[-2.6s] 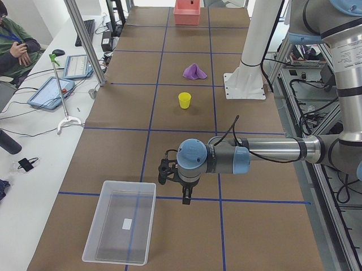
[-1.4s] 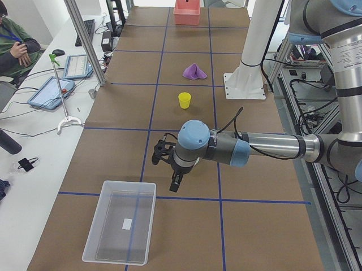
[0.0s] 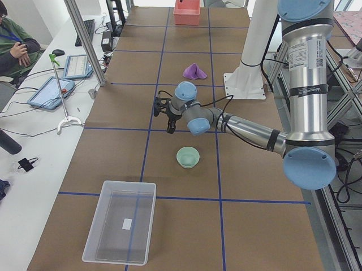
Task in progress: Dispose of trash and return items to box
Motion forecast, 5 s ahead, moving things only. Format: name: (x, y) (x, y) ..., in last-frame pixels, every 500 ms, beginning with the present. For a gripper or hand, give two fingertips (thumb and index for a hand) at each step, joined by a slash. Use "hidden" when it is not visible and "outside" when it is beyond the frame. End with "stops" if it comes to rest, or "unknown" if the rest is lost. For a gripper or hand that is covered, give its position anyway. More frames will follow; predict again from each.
yellow cup: hidden hidden (184, 100) (184, 99) (184, 98) (176, 110) (167, 121) (157, 136) (142, 178) (133, 204) (134, 208)
robot's left gripper: (168, 132)/(170, 117) (173, 116)/(173, 103) (181, 110)/(182, 99) (185, 108)/(186, 99) (185, 102)/(185, 102) (179, 99)/(179, 99) (169, 105)/(169, 105) (152, 139)/(152, 138) (131, 188)/(131, 187) (126, 213)/(127, 212) (130, 210)/(130, 210)

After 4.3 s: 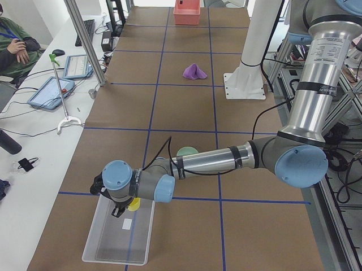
yellow cup: (133, 202) (134, 207) (133, 209) (131, 210) (132, 210) (133, 209) (133, 209) (132, 209) (132, 209) (132, 209) hidden
pale green bowl: (188, 157) (188, 157) (188, 157) (188, 157) hidden hidden hidden (188, 157) (187, 156) (185, 155) (171, 170)
robot's left gripper: (126, 207)/(127, 206) (129, 212)/(129, 212) (129, 209)/(130, 207) (120, 201)/(128, 187) (132, 180)/(140, 163) (159, 169)/(164, 153) (174, 171)/(179, 156) (181, 169)/(184, 162) (183, 165)/(183, 165) (179, 159)/(179, 159) (161, 170)/(161, 169)

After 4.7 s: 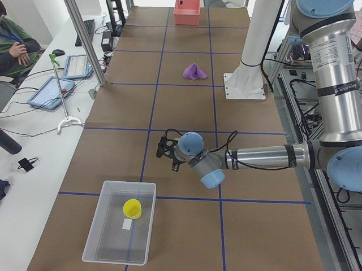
pale green bowl: (184, 154) (160, 182) (136, 209) (115, 233) (115, 232) (117, 234) (119, 245) stops
robot's left gripper: (174, 161)/(175, 161) (148, 180)/(148, 180) (121, 220)/(121, 220) (112, 250)/(112, 249) (114, 246)/(114, 245) (117, 244)/(117, 243) (118, 244)/(120, 230) (136, 221)/(138, 199) (168, 201)/(172, 180) (179, 200)/(185, 179) (179, 200)/(185, 179)
robot's right gripper: (181, 7)/(180, 2) (181, 7)/(180, 2) (181, 7)/(180, 2) (181, 7)/(180, 2) (181, 7)/(179, 2) (181, 7)/(179, 2) (180, 7)/(179, 2) (180, 7)/(179, 2) (180, 7)/(179, 2) (177, 13)/(176, 8) (175, 33)/(176, 28)

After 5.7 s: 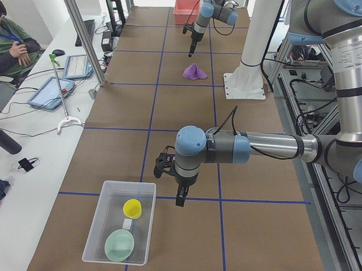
purple cloth: (195, 72) (195, 72) (192, 69) (185, 60) (177, 50) (177, 31) (177, 11) (178, 2) (183, 4) (187, 7) (186, 11)
robot's left gripper: (181, 203)/(186, 182) (181, 207)/(186, 186) (181, 207)/(186, 186) (181, 208)/(187, 187) (183, 209)/(188, 187) (188, 199)/(192, 177) stops
robot's right gripper: (190, 59)/(191, 52) (194, 67)/(195, 60) (194, 66)/(194, 65) (191, 60)/(191, 60) (177, 40)/(177, 40) (170, 15)/(170, 15) outside outside outside (187, 3)/(187, 2) (183, 4)/(183, 2)

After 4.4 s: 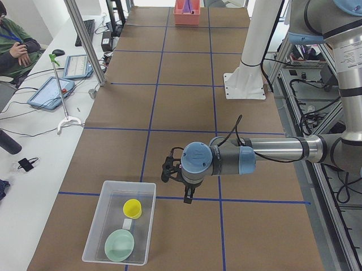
hand on the left: (25, 46)/(28, 50) (25, 46)/(28, 50) (26, 47)/(29, 51) (30, 51)/(32, 56) (34, 55)/(36, 60) stops
hand on the right: (19, 61)/(21, 66) (19, 61)/(21, 66) (19, 62)/(21, 67) (22, 64)/(23, 69) (24, 66)/(24, 71) stops
robot's right gripper: (187, 2)/(187, 2) (184, 4)/(184, 3) (183, 0)/outside (187, 0)/outside stops

